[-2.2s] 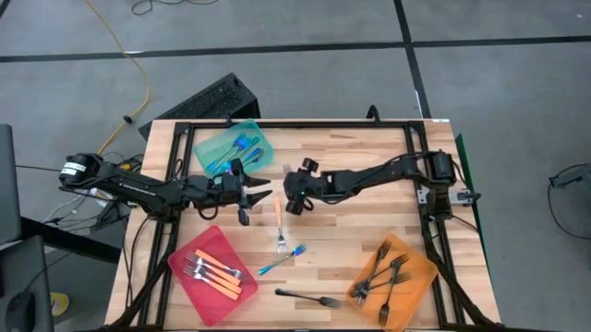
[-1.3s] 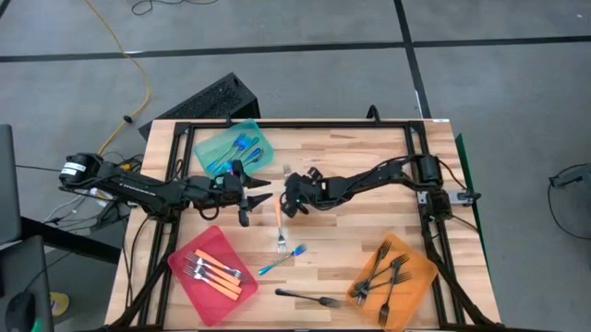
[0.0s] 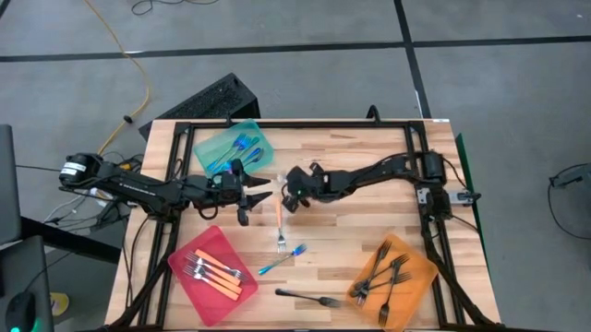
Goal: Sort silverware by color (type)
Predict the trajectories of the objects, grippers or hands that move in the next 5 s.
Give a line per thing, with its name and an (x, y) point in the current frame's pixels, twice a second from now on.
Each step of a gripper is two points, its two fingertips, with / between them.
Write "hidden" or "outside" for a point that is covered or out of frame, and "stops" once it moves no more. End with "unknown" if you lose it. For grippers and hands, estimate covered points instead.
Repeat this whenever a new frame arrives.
orange-handled fork: (289, 189) (285, 146) (266, 171) (269, 176) (264, 182) (263, 182) (262, 180) (260, 178) (255, 184) (241, 218) (231, 250)
robot's left gripper: (271, 182)/(272, 192) (270, 181)/(272, 191) (271, 183)/(271, 193) (269, 182)/(269, 193) (268, 181)/(268, 191) (272, 183)/(272, 194) (283, 187)/(283, 197) (284, 186)/(284, 189) (265, 178)/(266, 181) (248, 214)/(248, 217) (238, 246)/(237, 249)
robot's right gripper: (289, 185)/(291, 183) (282, 147)/(284, 144) (268, 171)/(269, 167) (273, 180)/(273, 176) (269, 185)/(269, 182) (269, 186)/(269, 182) (269, 188)/(269, 184) (268, 188)/(268, 181) (285, 181)/(286, 166) (305, 180)/(305, 166) (305, 182)/(305, 167)

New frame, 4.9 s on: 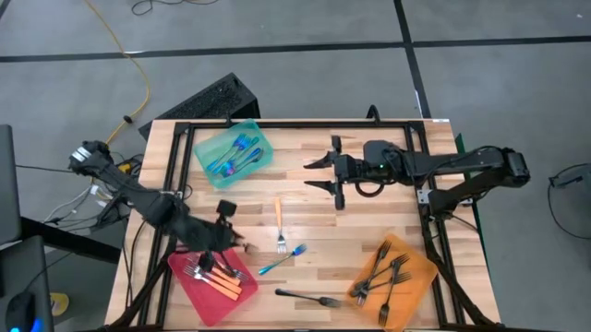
orange-handled fork: (237, 243) (208, 276) (207, 280) (206, 285) (205, 288) stops
robot's left gripper: (243, 239)/(242, 242) (215, 261)/(213, 264) (200, 267)/(199, 269) (201, 270)/(199, 273) (202, 269)/(199, 272) (205, 264)/(198, 274) (218, 244)/(212, 255) (260, 221)/(256, 232) (274, 214)/(266, 221) (283, 220)/(282, 231) (282, 225)/(285, 235)
robot's right gripper: (305, 181)/(305, 167) (306, 182)/(306, 168) (306, 183)/(306, 169) (306, 183)/(306, 169) (307, 184)/(306, 170) (307, 184)/(307, 171) (308, 186)/(308, 172) (309, 182)/(310, 169) (314, 187)/(315, 174) (316, 186)/(317, 173) (319, 188)/(320, 175)

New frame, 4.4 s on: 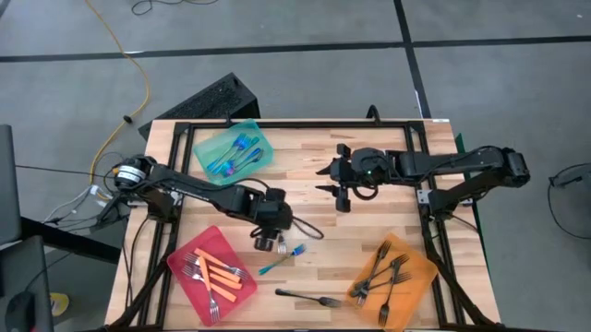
iridescent blue fork: (284, 259) (284, 259) (284, 259) (284, 259) (284, 259) (284, 259) (284, 259) (284, 259) (285, 259) (292, 260) (287, 229)
robot's left gripper: (283, 219)/(281, 230) (283, 226)/(285, 236) (282, 227)/(284, 237) (280, 232)/(282, 243) (278, 245)/(281, 256) (279, 251)/(282, 261) (280, 251)/(282, 261) (280, 256)/(280, 257) (283, 259)/(283, 259) (290, 259)/(290, 259) (284, 242)/(284, 242)
robot's right gripper: (316, 187)/(317, 174) (319, 188)/(320, 175) (317, 184)/(318, 171) (316, 183)/(318, 171) (316, 188)/(318, 176) (318, 194)/(320, 182) (319, 194)/(320, 183) stops

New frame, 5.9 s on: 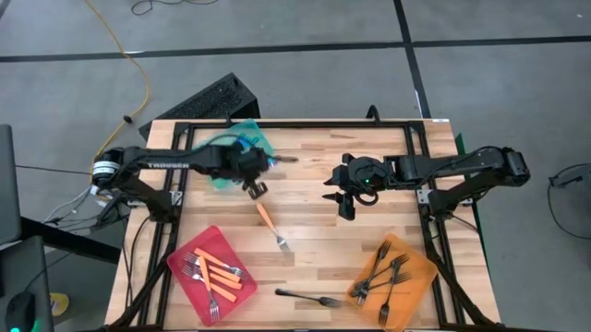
iridescent blue fork: (272, 159) (252, 149) (239, 147) (236, 153) stops
robot's left gripper: (257, 172)/(257, 172) (242, 146)/(242, 146) (238, 153)/(238, 153) (234, 160)/(234, 160) (234, 163)/(234, 163) (232, 161)/(236, 166) (233, 151)/(237, 157) (239, 149)/(243, 156) (248, 161)/(251, 168) (250, 169)/(253, 176) (252, 177)/(254, 184)
robot's right gripper: (323, 197)/(324, 185) (324, 197)/(325, 185) (325, 198)/(327, 186) (325, 198)/(327, 186) (325, 197)/(327, 186) (325, 197)/(327, 186) (325, 197)/(327, 186) (324, 203)/(325, 191) (307, 244)/(306, 231) (295, 269)/(294, 256) (292, 287)/(293, 273)

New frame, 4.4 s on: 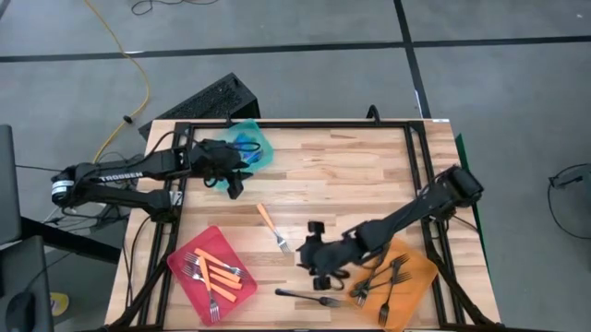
black fork: (308, 298) (308, 298) (308, 298) (308, 298) (308, 298) (308, 297) (308, 297) (306, 288) (304, 280) (301, 271) (326, 267)
robot's right gripper: (297, 264)/(296, 251) (292, 286)/(292, 272) (299, 289)/(300, 275) (301, 289)/(303, 276) (303, 296)/(303, 283) (303, 300)/(303, 287) (303, 301)/(303, 289) (303, 294)/(303, 292) (300, 281)/(300, 280) (296, 270)/(296, 269) (307, 257)/(307, 257)

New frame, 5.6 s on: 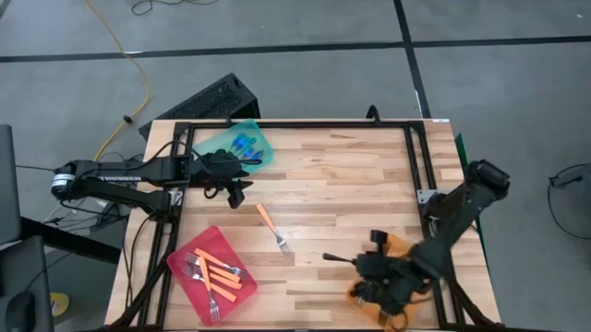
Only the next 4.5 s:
black fork: (356, 263) (371, 269) (386, 276) (387, 282) (384, 285) stops
robot's left gripper: (249, 175)/(253, 182) (249, 174)/(253, 181) (249, 172)/(252, 179) (249, 172)/(252, 179) (249, 172)/(252, 179) (249, 172)/(252, 179) (249, 172)/(252, 179) (249, 173)/(252, 180) (257, 207)/(255, 216) (268, 225)/(264, 234)
robot's right gripper: (354, 262)/(354, 261) (393, 277)/(393, 276) (392, 277)/(393, 276) (391, 279)/(391, 279) (389, 281)/(389, 280) (387, 283)/(387, 281) (385, 285)/(384, 276) stops

